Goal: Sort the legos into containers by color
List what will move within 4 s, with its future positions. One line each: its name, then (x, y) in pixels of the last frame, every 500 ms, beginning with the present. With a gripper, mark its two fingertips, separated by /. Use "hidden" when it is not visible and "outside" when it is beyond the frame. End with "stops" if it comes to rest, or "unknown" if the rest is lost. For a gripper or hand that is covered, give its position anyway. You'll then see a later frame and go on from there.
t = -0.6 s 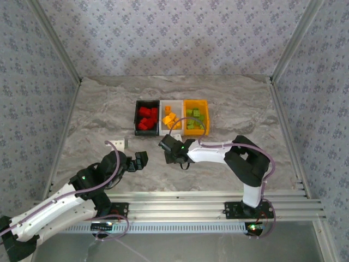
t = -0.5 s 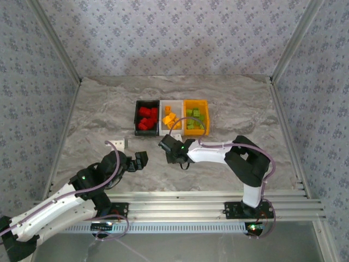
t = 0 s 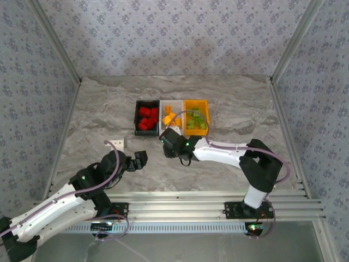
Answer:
robot's left gripper: (125, 153)/(144, 152) (125, 155)/(144, 153) (125, 153)/(144, 152) (118, 141)/(138, 137) (92, 125)/(111, 122) (94, 130)/(113, 127) stops
robot's right gripper: (168, 149)/(175, 147) (142, 113)/(153, 111) (160, 114)/(176, 112) (205, 135)/(225, 138) (219, 131)/(238, 138) (222, 129)/(242, 134) (243, 124)/(263, 130) (237, 126)/(255, 129) (236, 124)/(255, 127)

